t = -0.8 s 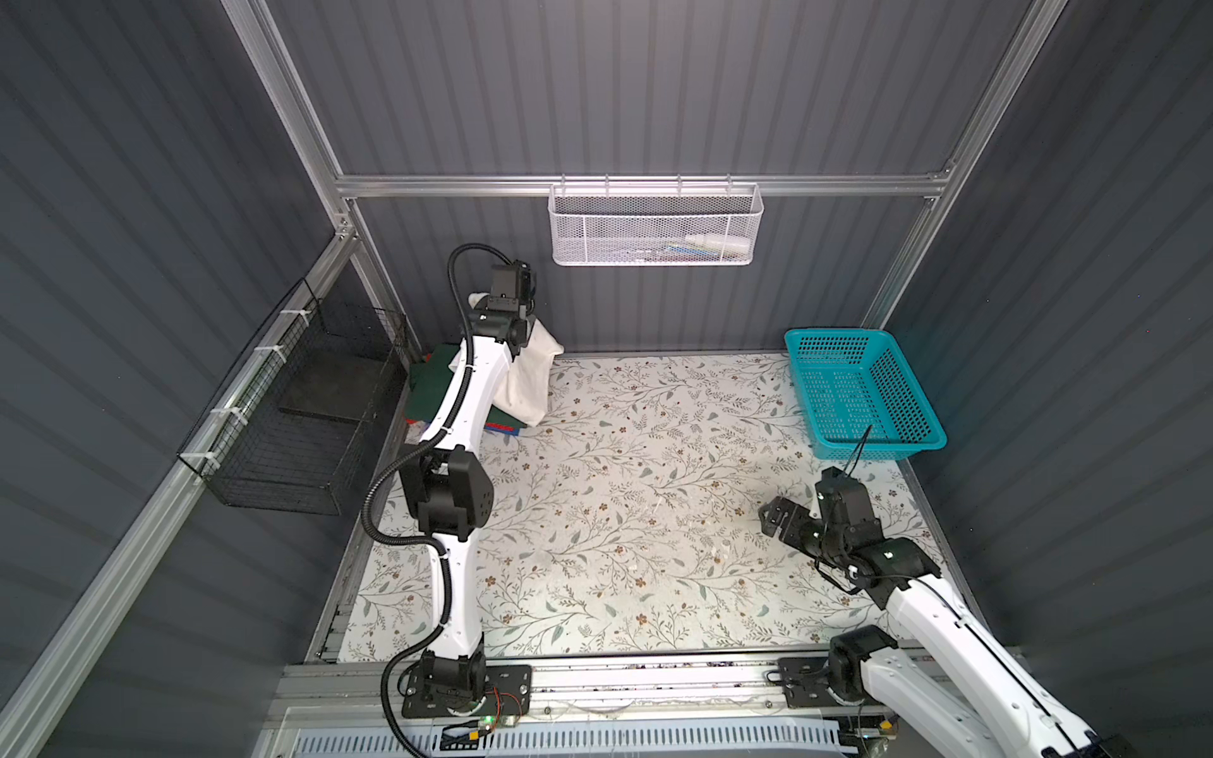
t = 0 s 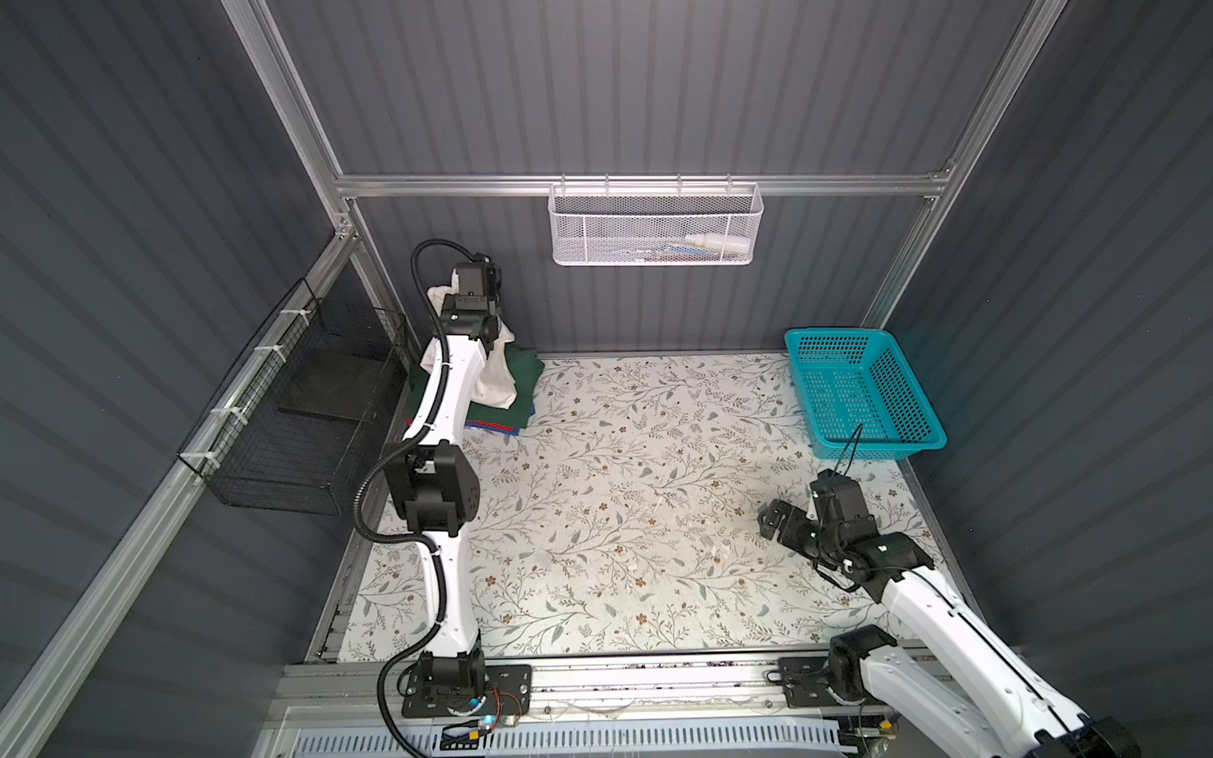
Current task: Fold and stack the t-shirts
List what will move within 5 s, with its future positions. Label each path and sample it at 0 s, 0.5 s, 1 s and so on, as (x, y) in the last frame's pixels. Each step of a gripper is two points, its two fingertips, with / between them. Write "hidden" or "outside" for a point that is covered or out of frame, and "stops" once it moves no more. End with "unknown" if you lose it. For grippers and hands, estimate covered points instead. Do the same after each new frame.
white folded t-shirt: (470, 351) (510, 343) (552, 358) (543, 366) (519, 364) (504, 360) (500, 361) (495, 370) stops
robot's left gripper: (461, 311)/(464, 312) (490, 315)/(493, 316) (538, 302)/(542, 303) (536, 333)/(538, 334) (498, 331)/(501, 332) (481, 321)/(484, 322) (473, 325)/(476, 326) (457, 346)/(460, 346) (421, 345)/(462, 352) (412, 351)/(458, 349) (454, 361)/(502, 356)

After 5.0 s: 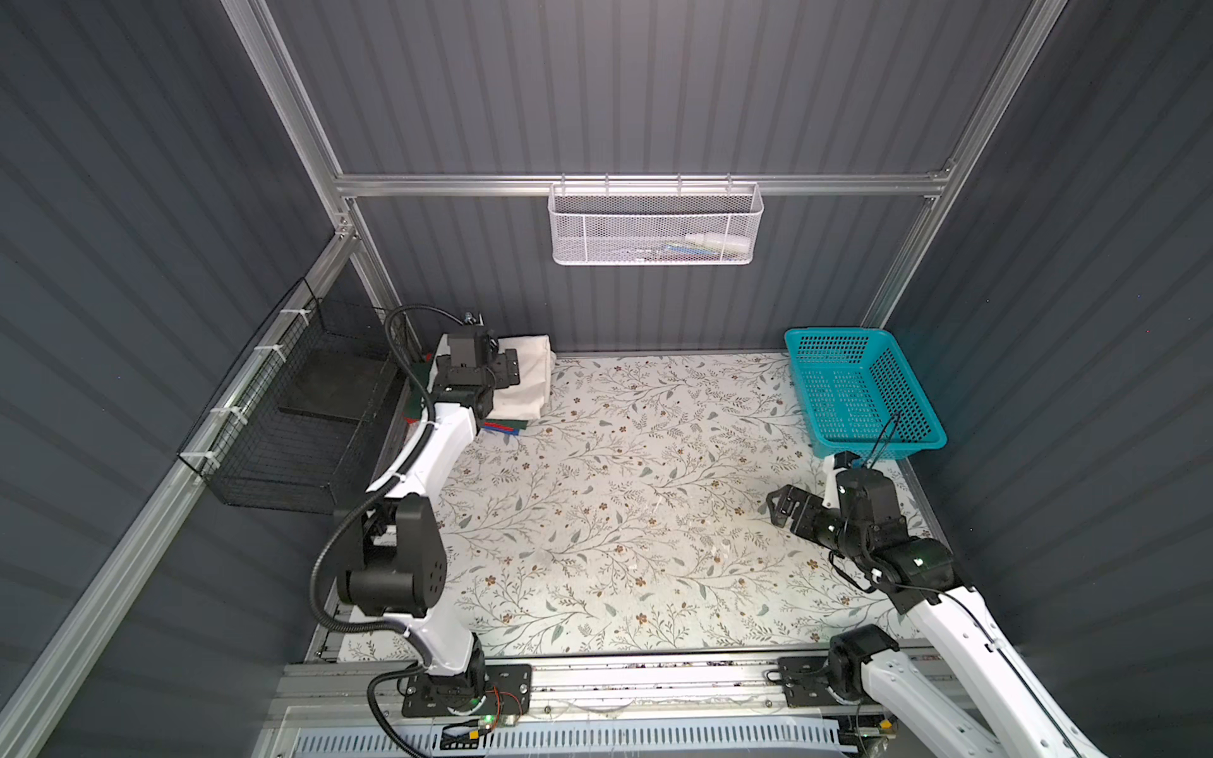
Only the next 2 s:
robot's left gripper: (459, 362)/(507, 357) (480, 426)/(528, 424) (463, 491)/(509, 486) (469, 458)/(513, 454) (469, 459)/(513, 455)
robot's right gripper: (769, 498)/(812, 516) (787, 487)/(833, 503) (805, 479)/(856, 495) (826, 479)/(877, 501) (808, 437)/(856, 449)

